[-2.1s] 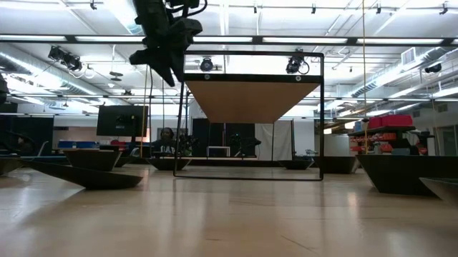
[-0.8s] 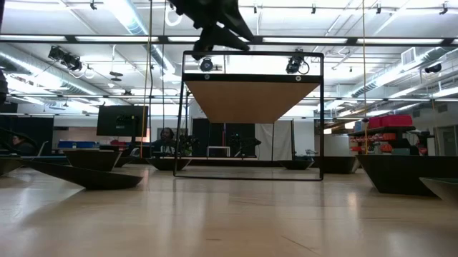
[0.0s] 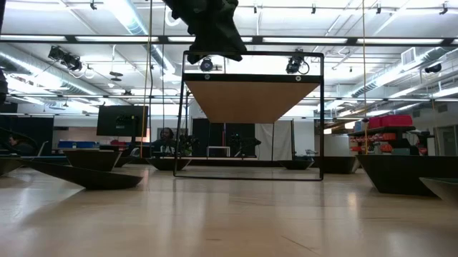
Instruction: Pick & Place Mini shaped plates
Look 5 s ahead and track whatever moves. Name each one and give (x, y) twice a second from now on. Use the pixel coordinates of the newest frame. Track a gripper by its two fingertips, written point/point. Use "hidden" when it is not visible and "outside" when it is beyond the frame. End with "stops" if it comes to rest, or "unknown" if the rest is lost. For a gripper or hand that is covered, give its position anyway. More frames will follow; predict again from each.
robot's left gripper: (242, 60)/(246, 53) (208, 66)/(212, 61) (166, 81)/(170, 79) (156, 89)/(166, 87) (155, 106)/(164, 105) (153, 128)/(163, 125) (155, 147)/(166, 143) (152, 156)/(162, 153) (158, 164)/(169, 160) (160, 164)/(166, 161) (162, 163)/(164, 162)

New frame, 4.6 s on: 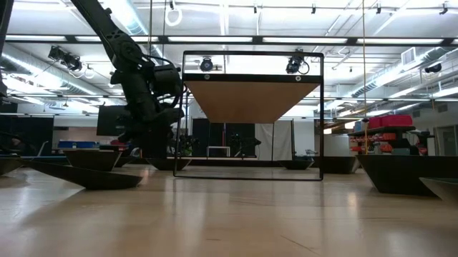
small black bowl-shaped plate: (169, 164) (172, 164) (174, 164) (169, 153) (173, 114) (197, 76) (218, 65) (229, 68) (240, 71) (247, 75) (246, 79)
robot's left gripper: (161, 163)/(165, 162) (163, 163)/(164, 163) (165, 163)/(165, 163) (159, 148)/(160, 148) (158, 109)/(158, 109) (193, 68)/(193, 68) (221, 55)/(221, 55) (236, 67)/(236, 67) (237, 70)/(237, 70) (241, 77)/(242, 77) (238, 81)/(238, 81)

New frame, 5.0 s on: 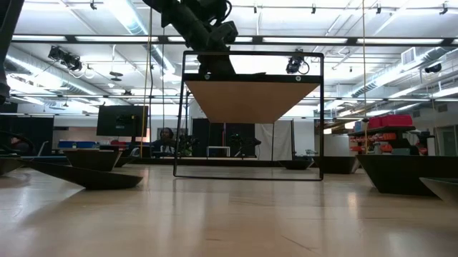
robot's left gripper: (238, 81)/(238, 81) (236, 83)/(236, 83) (236, 84)/(236, 83) (236, 84)/(236, 83) (236, 82)/(237, 82) (235, 85)/(237, 81) (252, 51)/(254, 47) (252, 52)/(252, 52) (259, 66)/(259, 66) (259, 74)/(259, 73) (258, 81)/(258, 81)

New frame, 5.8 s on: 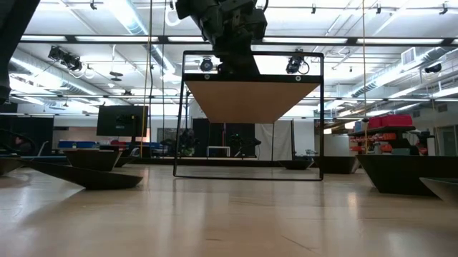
robot's left gripper: (259, 80)/(260, 80) (260, 77)/(260, 77) (260, 76)/(260, 75) (262, 71)/(263, 71) (249, 87)/(249, 87) (256, 94)/(256, 94) (262, 89)/(262, 89) (252, 84)/(252, 84) (242, 87)/(242, 87) (234, 90)/(234, 90) (231, 92)/(231, 92)

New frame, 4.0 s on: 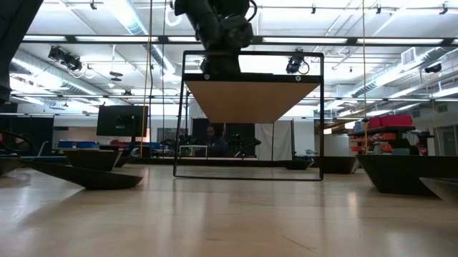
robot's left gripper: (242, 87)/(242, 87) (234, 90)/(234, 90) (231, 92)/(231, 92) (227, 94)/(227, 94) (234, 91)/(234, 91) (221, 66)/(221, 66) (194, 72)/(197, 70) (165, 102)/(170, 99) (133, 125)/(135, 125) (120, 138)/(115, 140) (116, 144)/(112, 147)

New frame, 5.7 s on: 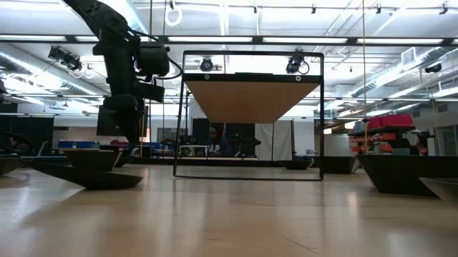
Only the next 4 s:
small shallow black plate: (119, 161) (119, 161) (119, 161) (119, 161) (119, 161) (123, 157) (146, 129) (179, 89) (200, 69)
robot's left gripper: (138, 143)/(135, 145) (130, 155)/(127, 159) (128, 161)/(126, 164) (127, 161)/(126, 162) (129, 162)/(129, 162) (134, 157)/(134, 157) (158, 124)/(158, 124) (192, 78)/(192, 78) (217, 55)/(217, 55)

